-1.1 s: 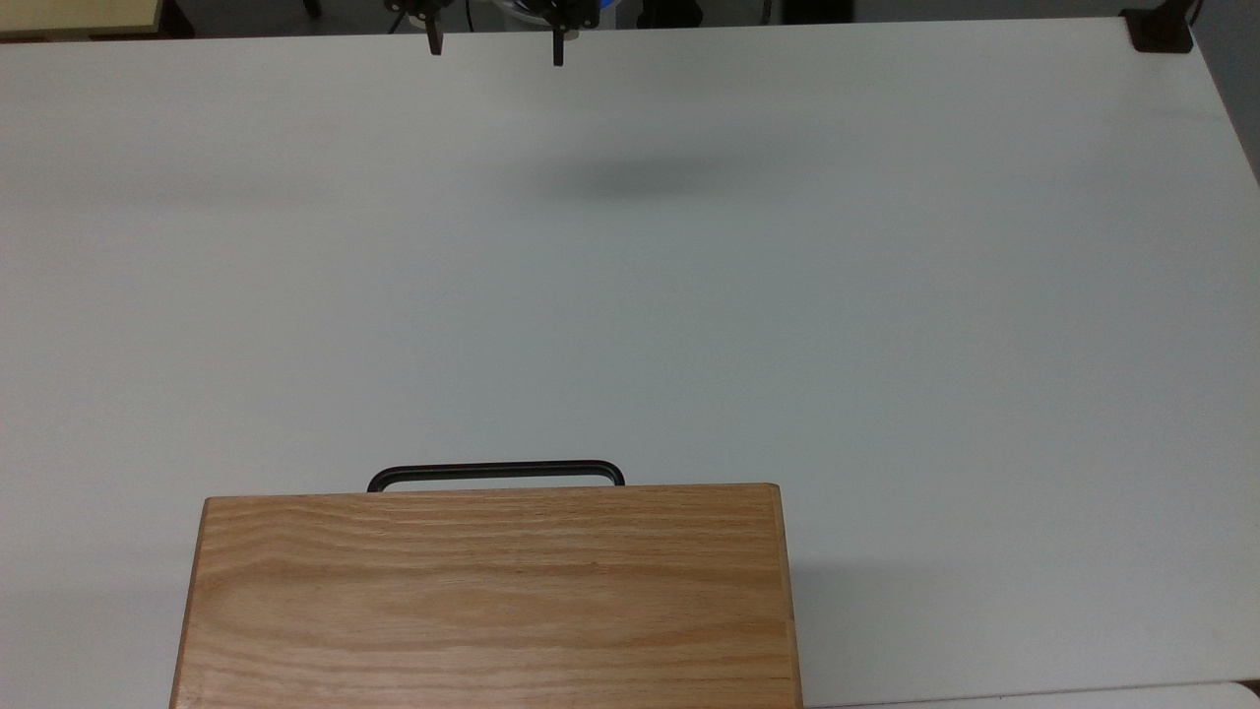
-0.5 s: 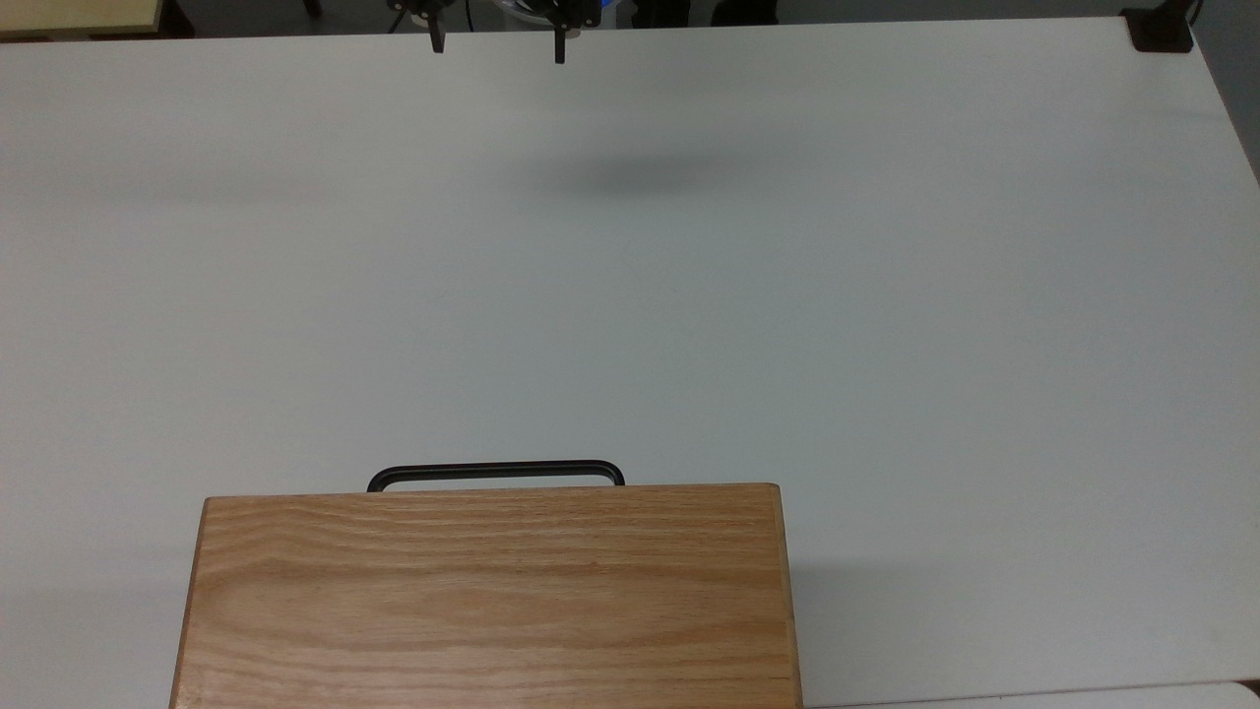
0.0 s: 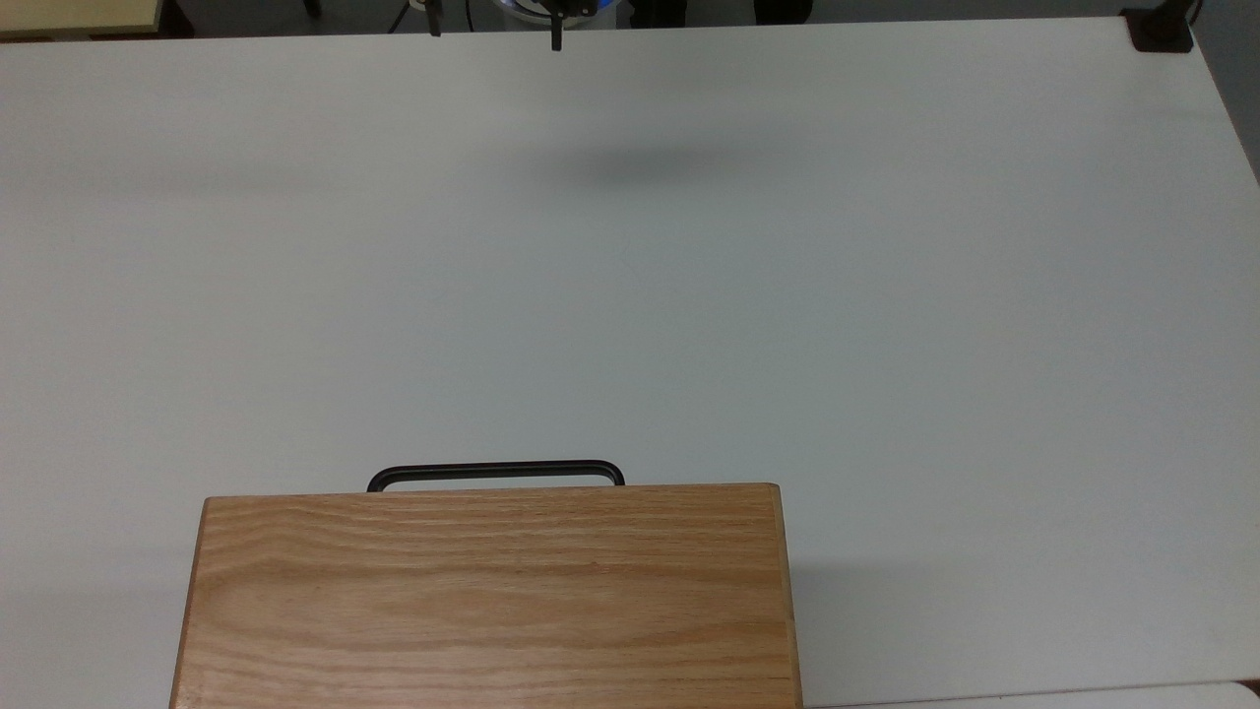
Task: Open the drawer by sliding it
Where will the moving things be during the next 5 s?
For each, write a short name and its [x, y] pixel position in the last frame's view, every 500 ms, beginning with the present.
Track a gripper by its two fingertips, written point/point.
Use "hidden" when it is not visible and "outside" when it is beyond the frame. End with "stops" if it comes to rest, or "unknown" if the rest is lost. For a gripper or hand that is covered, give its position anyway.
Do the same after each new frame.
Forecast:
wooden drawer with black handle: [490, 634] [490, 634] [490, 634] [490, 634] [490, 634] [490, 634] [490, 634] [490, 634] [492, 603] [499, 487] [503, 413]
gripper: [446, 30]/[554, 43] [455, 48]/[547, 94] [479, 124]/[525, 194] [506, 255]/[503, 318] [522, 386]/[505, 430] [516, 444]/[496, 476] [505, 466]/[496, 479] [495, 469]/[490, 477] [498, 452]/[493, 460] [505, 331]/[501, 337] [508, 255]/[504, 261]

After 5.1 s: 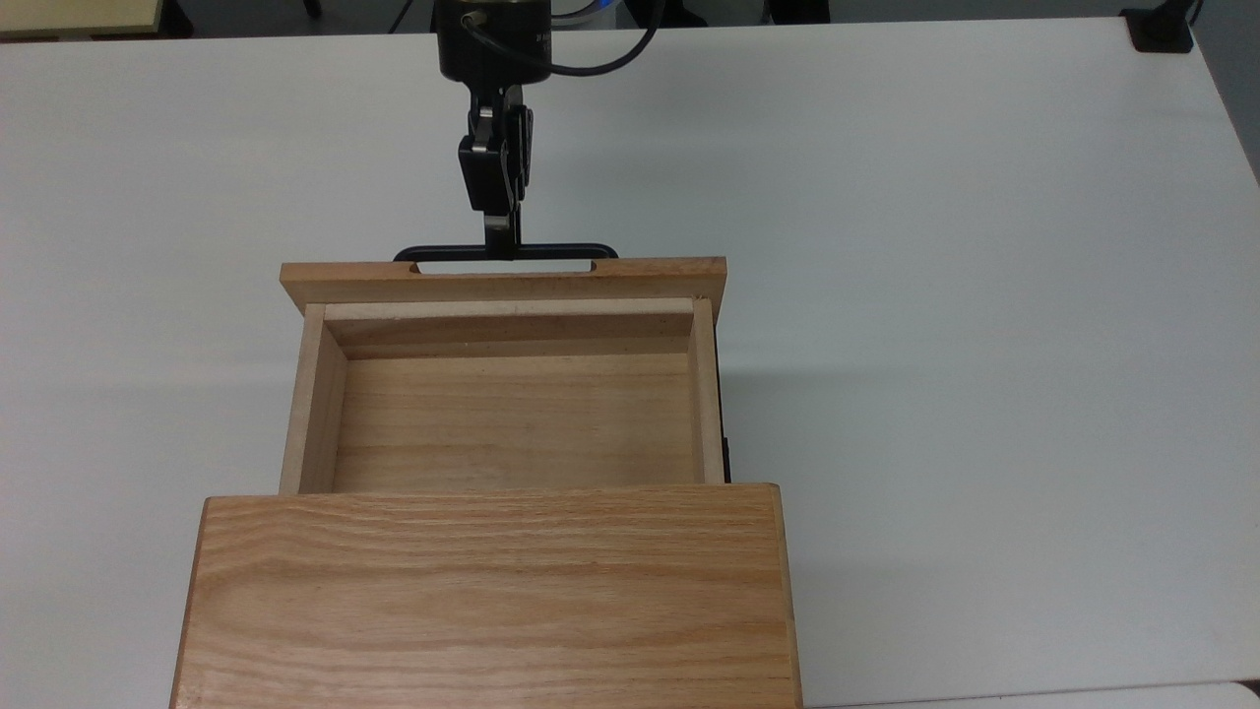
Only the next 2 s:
gripper: [508, 251]/[504, 257] [507, 199]/[487, 228] [479, 36]/[482, 97] [473, 17]/[549, 75] [426, 4]/[533, 26]

